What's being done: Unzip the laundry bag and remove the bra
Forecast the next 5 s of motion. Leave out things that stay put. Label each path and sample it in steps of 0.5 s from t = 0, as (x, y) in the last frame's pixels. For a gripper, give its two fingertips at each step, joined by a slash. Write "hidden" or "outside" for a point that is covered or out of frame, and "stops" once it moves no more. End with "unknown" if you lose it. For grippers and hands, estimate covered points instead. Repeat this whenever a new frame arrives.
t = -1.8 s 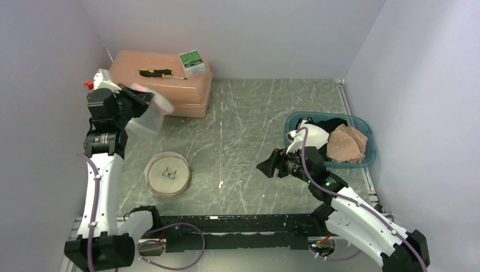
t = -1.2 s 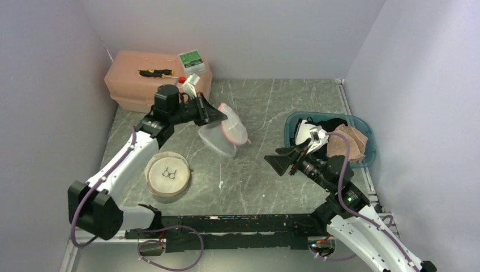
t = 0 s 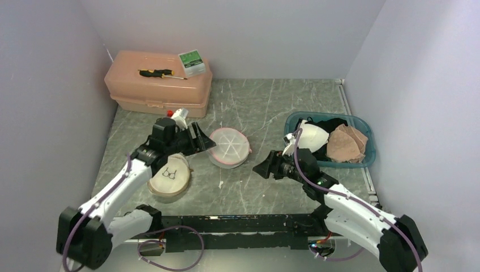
white mesh laundry bag with pink zipper: (228, 147) (227, 147) (225, 149) (221, 151) (236, 163) (241, 164) (241, 163) (242, 161) (242, 161) stops
robot's left gripper: (203, 147)/(215, 144) (199, 162)/(210, 156) (204, 166)/(214, 160) (205, 170)/(215, 165) (216, 171)/(227, 166) (218, 177)/(229, 171) (227, 184)/(238, 180) (231, 175)/(240, 173) (236, 171)/(236, 171) (237, 162)/(237, 162) (239, 162)/(239, 162)
robot's right gripper: (254, 168)/(264, 167) (249, 151)/(260, 152) (244, 135)/(253, 139) (236, 144)/(239, 145) (251, 172)/(251, 172) (257, 174)/(257, 174) (256, 175)/(256, 175) (256, 176)/(256, 176) (255, 173)/(259, 174) (256, 171)/(265, 169) (251, 176)/(258, 173)

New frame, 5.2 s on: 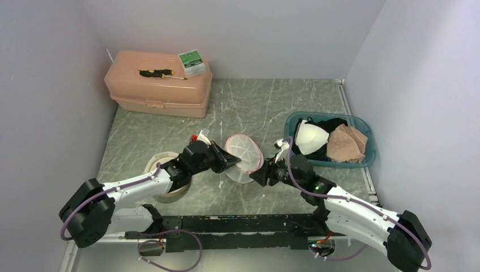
robot's left gripper: (240, 160)/(240, 160) (239, 161)/(239, 161) (237, 160)/(237, 160) (238, 160)/(238, 160) (237, 160)/(237, 160) (235, 160)/(235, 160) (235, 160)/(235, 160) (235, 159)/(235, 159) (235, 160)/(235, 160) (234, 161)/(234, 161) (237, 150)/(237, 150)
robot's right gripper: (250, 175)/(257, 171) (246, 174)/(251, 171) (247, 181)/(252, 179) (244, 178)/(249, 176) (244, 174)/(247, 173) (243, 175)/(246, 174) (243, 175)/(244, 175) (243, 175)/(244, 175) (245, 175)/(245, 175) (256, 172)/(256, 172) (262, 164)/(262, 164)

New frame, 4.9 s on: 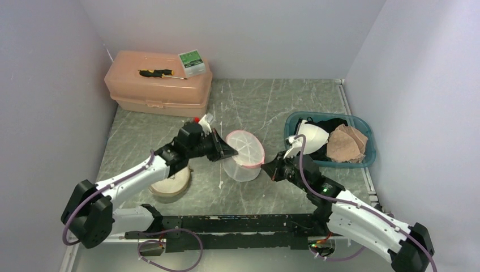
white mesh laundry bag with pink zipper: (244, 155) (239, 159) (239, 160) (238, 159) (238, 158) (237, 159) (236, 160) (238, 157) (248, 155) (254, 157) (255, 157)
robot's left gripper: (236, 152)/(236, 152) (228, 151)/(237, 146) (209, 159)/(220, 149) (226, 183)/(239, 173) (233, 175)/(238, 170) (233, 176)/(241, 169) (238, 170)/(238, 170) (237, 165)/(237, 165) (250, 142)/(250, 142) (233, 161)/(243, 161) (239, 178)/(251, 170)
robot's right gripper: (262, 166)/(262, 165) (255, 181)/(255, 181) (253, 180)/(253, 180) (246, 177)/(246, 177) (244, 180)/(244, 179) (244, 178)/(244, 178) (248, 176)/(248, 176) (259, 166)/(259, 166) (262, 161)/(262, 161) (258, 180)/(258, 180) (256, 177)/(256, 177)

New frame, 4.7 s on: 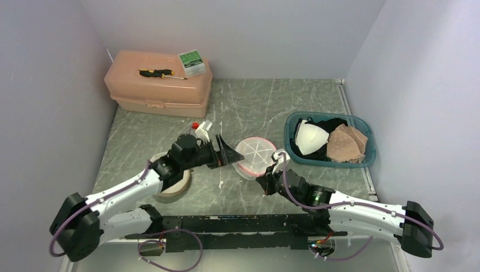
white mesh laundry bag with pink zipper: (255, 158) (255, 157) (255, 157) (255, 157) (253, 157) (250, 156) (245, 156) (239, 162) stops
robot's left gripper: (232, 161)/(243, 157) (241, 181)/(252, 172) (246, 176)/(254, 168) (249, 172)/(254, 167) (251, 170)/(251, 170) (244, 169)/(244, 169) (240, 146)/(241, 146) (227, 154)/(237, 152) (229, 167)/(241, 161) (240, 174)/(251, 167) (238, 175)/(250, 167)
robot's right gripper: (257, 178)/(257, 178) (256, 177)/(256, 177) (256, 176)/(256, 176) (255, 177)/(255, 177) (257, 177)/(257, 176) (266, 170)/(266, 170) (260, 170)/(260, 170) (254, 177)/(254, 177) stops

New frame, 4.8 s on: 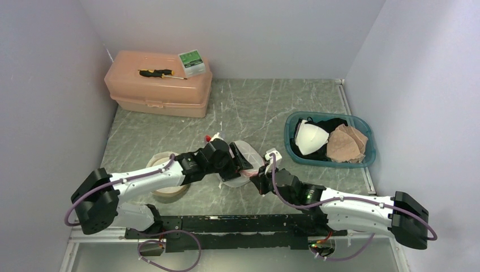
white mesh laundry bag with pink zipper: (240, 164) (240, 164) (240, 163) (240, 161) (241, 158) (244, 149) (244, 151) (242, 157) stops
robot's left gripper: (240, 174)/(252, 167) (242, 176)/(254, 169) (243, 176)/(252, 169) (243, 167)/(244, 166) (240, 163)/(240, 163) (238, 155)/(238, 155) (243, 154)/(243, 154) (223, 152)/(233, 147) (232, 179)/(247, 171) (234, 173)/(244, 167) (239, 167)/(239, 167)
robot's right gripper: (250, 177)/(251, 177) (251, 176)/(251, 176) (251, 176)/(251, 176) (251, 175)/(251, 175) (257, 177)/(257, 177) (263, 165)/(263, 165) (254, 176)/(254, 176) (251, 179)/(251, 179) stops

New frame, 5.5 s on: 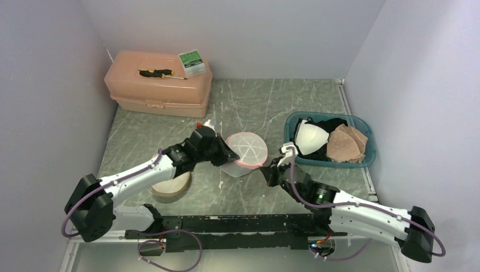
white mesh laundry bag with pink zipper: (244, 154) (250, 154) (247, 157) (247, 157) (246, 157) (244, 157) (245, 155) (240, 162) (234, 170) stops
robot's left gripper: (238, 157)/(238, 157) (241, 150)/(248, 149) (226, 154)/(241, 151) (233, 175)/(252, 168) (237, 170)/(246, 165) (242, 165)/(242, 165) (239, 160)/(239, 160) (245, 147)/(253, 146) (221, 156)/(235, 151) (232, 178)/(247, 169) (233, 177)/(246, 168)
robot's right gripper: (261, 167)/(261, 167) (255, 175)/(255, 175) (252, 178)/(252, 177) (249, 176)/(249, 176) (247, 177)/(247, 176) (251, 175)/(251, 175) (262, 169)/(262, 169) (254, 172)/(254, 172) (253, 176)/(253, 176) (252, 175)/(252, 175) (249, 177)/(249, 177)

